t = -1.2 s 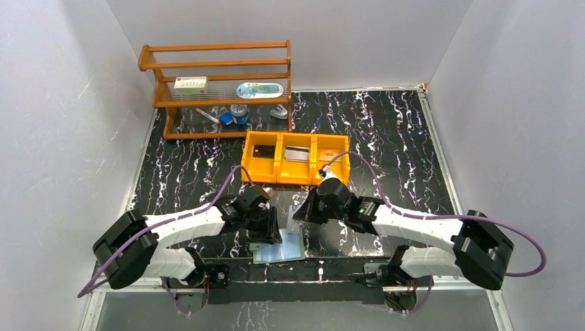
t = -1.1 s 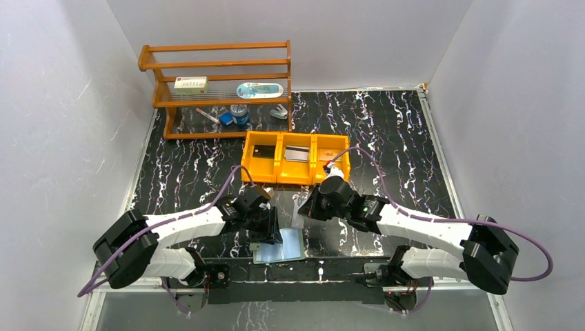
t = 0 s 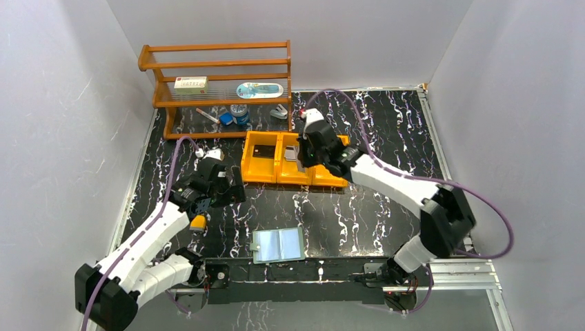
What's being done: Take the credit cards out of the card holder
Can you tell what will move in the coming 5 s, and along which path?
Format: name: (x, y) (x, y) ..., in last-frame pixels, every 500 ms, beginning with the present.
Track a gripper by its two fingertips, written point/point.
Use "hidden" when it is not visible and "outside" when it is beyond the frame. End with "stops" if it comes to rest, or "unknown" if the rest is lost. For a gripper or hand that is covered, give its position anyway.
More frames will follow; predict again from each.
light blue card holder: (279, 245) (279, 245) (279, 245) (279, 245) (279, 245) (279, 245) (279, 245) (278, 245) (276, 246) (283, 232) (288, 225)
left gripper: (243, 189)/(243, 200) (234, 175)/(238, 196) (231, 172)/(237, 195) (230, 171)/(236, 195) (231, 172)/(238, 196) (245, 194)/(241, 209) (265, 228)/(249, 231) (269, 237)/(255, 238) (268, 239)/(257, 241) (268, 228)/(261, 232) (273, 203)/(271, 214)
right gripper: (299, 158)/(303, 165) (294, 157)/(300, 161) (293, 158)/(298, 161) (290, 159)/(296, 163) (288, 152)/(295, 158) (290, 184)/(297, 190) (290, 235)/(299, 238) (289, 239)/(298, 241) (291, 240)/(298, 243) (295, 225)/(303, 230) (313, 206)/(322, 212)

